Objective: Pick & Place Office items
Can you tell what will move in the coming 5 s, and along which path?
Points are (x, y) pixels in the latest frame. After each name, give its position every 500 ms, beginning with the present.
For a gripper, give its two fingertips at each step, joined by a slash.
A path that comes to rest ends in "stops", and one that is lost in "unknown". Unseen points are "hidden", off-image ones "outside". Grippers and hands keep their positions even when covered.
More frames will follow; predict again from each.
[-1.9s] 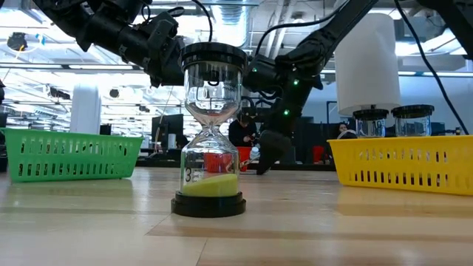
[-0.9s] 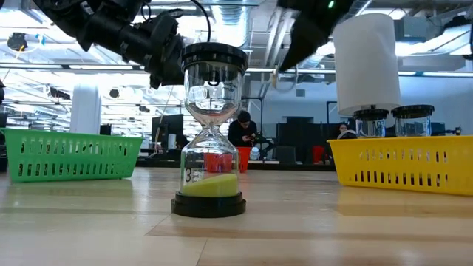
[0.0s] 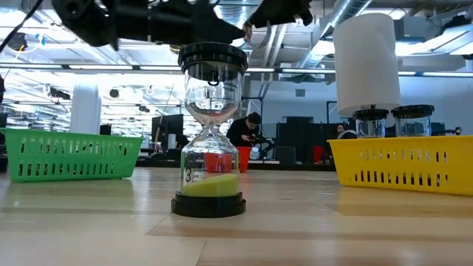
watch with white strap: (257, 33) (256, 29) (253, 25) (250, 31) (246, 36) (241, 42) (237, 46) (223, 53) (177, 69) (120, 102) (89, 150)
robot's left gripper: (232, 40)/(243, 35) (239, 29)/(253, 22) (241, 23)/(254, 17) (239, 17)/(252, 11) (237, 22)/(251, 24) (237, 33)/(250, 37) (238, 38)/(250, 42) (245, 44)/(248, 46) (218, 72)/(218, 72) (114, 117)/(114, 117) (94, 153)/(95, 153)
robot's right gripper: (251, 22)/(254, 25) (249, 18)/(252, 20) (247, 13)/(251, 16) (233, 10)/(237, 14) (233, 15)/(237, 18) (230, 17)/(239, 24) (267, 15)/(273, 19) (310, 81)/(313, 80) (300, 106)/(300, 106) (293, 102)/(293, 102) (283, 92)/(283, 92)

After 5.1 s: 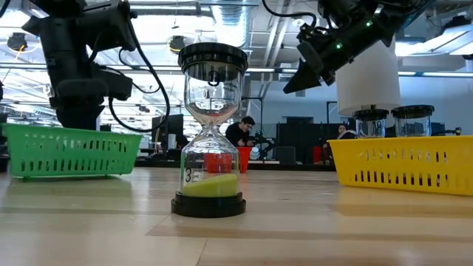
robot's left gripper: (92, 155)/(93, 155) (116, 133)/(119, 131) (171, 84)/(173, 79) (184, 68)/(184, 63) (195, 53)/(196, 49) (206, 16)/(207, 12) (207, 9)/(208, 4) (207, 6)/(209, 0) stops
robot's right gripper: (283, 92)/(283, 92) (282, 92)/(282, 92) (278, 85)/(279, 87) (273, 70)/(276, 77) (278, 33)/(273, 48) (346, 16)/(328, 47) outside outside outside outside (422, 107)/(421, 107)

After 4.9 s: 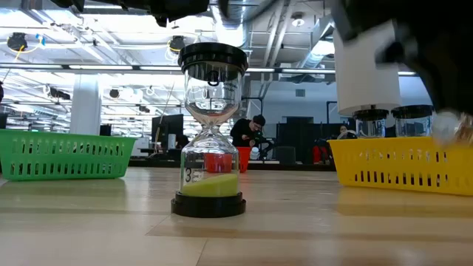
gold metal watch: (457, 129) (358, 6) (297, 58) (269, 55) (229, 43) (228, 50) (224, 45) (221, 45) (194, 64) (119, 101) (105, 127)
robot's left gripper: (207, 6)/outside (207, 6)/outside (207, 6)/outside (211, 33)/(212, 28) (225, 52)/(230, 45) (226, 49)/(230, 44) (229, 45)/(230, 42) (230, 43)/(230, 43) (212, 59)/(212, 59) (140, 88)/(140, 88) (100, 128)/(100, 125)
robot's right gripper: (467, 148)/(466, 148) (340, 3)/(340, 3) (295, 50)/(296, 51) (272, 50)/(272, 50) (230, 36)/(230, 37) (225, 49)/(225, 49) (222, 38)/(222, 38) (223, 43)/(224, 46) (225, 55)/(228, 59) (226, 59)/(229, 63) (226, 59)/(229, 63)

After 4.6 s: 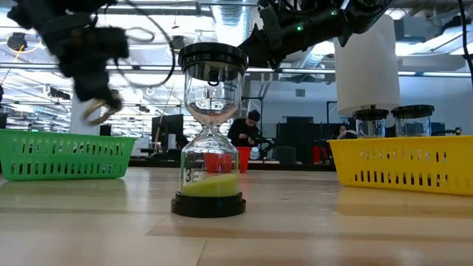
gold metal watch: (102, 109) (106, 132) (108, 142) stops
robot's left gripper: (121, 104)/(121, 104) (103, 128)/(104, 125) (123, 117)/(123, 112) (169, 58)/(166, 52) (170, 56)/(167, 50) (173, 49)/(170, 42) (172, 47)/(169, 39) (159, 61)/(156, 52) (161, 57)/(158, 47) stops
robot's right gripper: (226, 59)/(229, 63) (226, 59)/(229, 63) (226, 57)/(228, 61) (225, 56)/(228, 60) (225, 34)/(222, 46) outside outside outside/(162, 15) (180, 6)/(169, 50) (178, 10)/(172, 57) (181, 18)/(175, 63)

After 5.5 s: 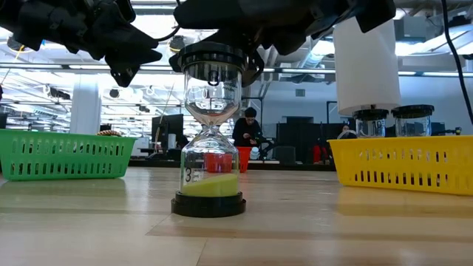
hourglass with yellow sand: (211, 130) (211, 130) (211, 130) (211, 130) (206, 132) (195, 126) (194, 128) (190, 102) (246, 61) (366, 66) (437, 78)
robot's right gripper: (183, 17)/(176, 62) (195, 27)/(182, 67) (197, 31)/(183, 70) (203, 43)/(188, 78) (201, 57)/(187, 83) (187, 60)/(181, 84) (183, 64)/(182, 88) (180, 42)/(181, 72) (230, 13)/(227, 37) (350, 14)/(333, 41) (433, 38)/(406, 57)

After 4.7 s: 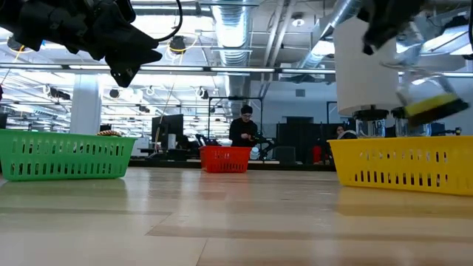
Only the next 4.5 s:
hourglass with yellow sand: (414, 68) (452, 85) (423, 97) (427, 122) (440, 140) stops
robot's left gripper: (161, 56)/(158, 47) (162, 55)/(158, 46) (162, 55)/(158, 45) (162, 55)/(158, 45) (162, 55)/(158, 45) (162, 54)/(159, 44) (162, 53)/(158, 45) (161, 46)/(157, 39) outside (128, 6)/(122, 0)
robot's right gripper: (389, 27)/(370, 50) (431, 49)/(409, 61) (405, 67)/(392, 72) (411, 88)/(399, 90) (437, 89)/(414, 94) outside outside (355, 27)/(354, 27) (381, 10)/(381, 10) (392, 20)/(392, 20)

